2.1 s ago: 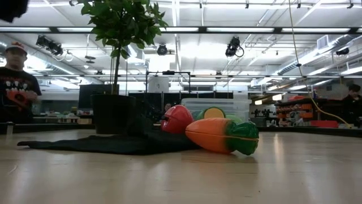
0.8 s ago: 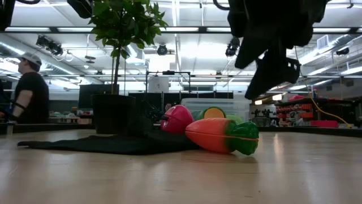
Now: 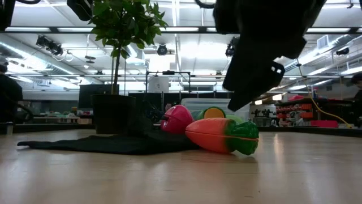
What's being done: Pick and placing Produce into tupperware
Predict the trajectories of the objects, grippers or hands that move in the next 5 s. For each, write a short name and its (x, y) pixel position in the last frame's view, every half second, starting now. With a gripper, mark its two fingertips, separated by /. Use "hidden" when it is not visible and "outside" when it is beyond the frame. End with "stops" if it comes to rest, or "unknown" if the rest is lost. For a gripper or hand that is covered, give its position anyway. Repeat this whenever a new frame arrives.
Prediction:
orange toy carrot: (222, 136) (220, 135) (219, 135) (219, 135) (218, 133) (217, 125) (225, 79) (222, 67) (221, 77) (221, 89) (222, 95)
robot's right gripper: (227, 90)/(232, 109) (220, 124)/(238, 130) (220, 129)/(238, 134) (219, 128)/(233, 133) (220, 128)/(232, 132) (222, 123)/(232, 128) (232, 69)/(239, 79) (224, 60)/(231, 63) (227, 74)/(228, 73) (225, 89)/(224, 87) (227, 92)/(226, 90)

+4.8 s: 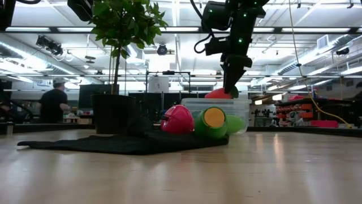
robot's right gripper: (226, 92)/(225, 90) (227, 92)/(226, 90) (229, 95)/(229, 94) (229, 95)/(228, 94) (200, 43)/(202, 49) (234, 39)/(240, 51) (216, 70)/(233, 86) (218, 82)/(240, 98) (206, 75)/(228, 93) (184, 89)/(207, 104) (192, 92)/(215, 103)

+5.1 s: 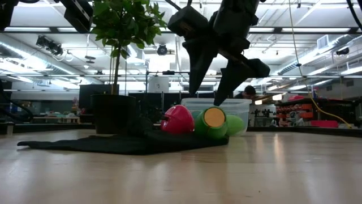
green toy vegetable with orange end: (211, 123) (211, 127) (211, 122) (210, 108) (209, 93) (211, 68) (212, 73) (214, 91) (220, 107) (222, 113) (222, 113)
robot's right gripper: (194, 93)/(217, 104) (203, 104)/(226, 112) (199, 121)/(223, 130) (199, 122)/(221, 129) (201, 108)/(219, 116) (209, 49)/(222, 60) (212, 58)/(220, 63) (228, 84)/(230, 84) (228, 83)/(232, 83) (224, 52)/(226, 55) outside

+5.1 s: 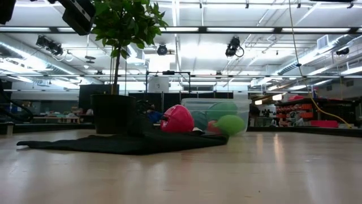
robot's left gripper: outside outside outside (151, 9)/(152, 8) outside outside outside outside (166, 56)/(175, 38) (164, 92)/(176, 87) (173, 95)/(185, 89)

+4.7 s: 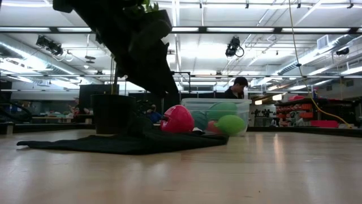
round pink toy fruit: (177, 120) (177, 120) (177, 120) (177, 120) (177, 120) (178, 120) (180, 121) (200, 99) (221, 77) (218, 80) (210, 89)
robot's left gripper: (165, 95)/(176, 93) (173, 96)/(185, 90) (169, 107)/(182, 103) (167, 127)/(180, 126) (174, 126)/(192, 122) (176, 124)/(195, 119) (179, 124)/(194, 119) (188, 118)/(204, 110) (212, 92)/(229, 78) (232, 54)/(247, 42) (205, 69)/(216, 73)

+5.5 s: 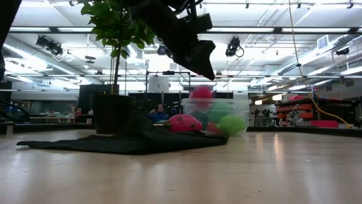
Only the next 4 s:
round pink toy fruit: (202, 98) (202, 104) stops
pink toy dragon fruit: (183, 124) (183, 124) (183, 124) (184, 124) (184, 124) (185, 124) (187, 124) (200, 114) (228, 70)
robot's left gripper: (202, 74)/(214, 79) (207, 73)/(221, 75) (186, 89)/(198, 93) (183, 109)/(193, 114) (182, 120)/(192, 127) (182, 123)/(190, 128) (183, 124)/(190, 127) (193, 116)/(202, 117) (232, 66)/(244, 60)

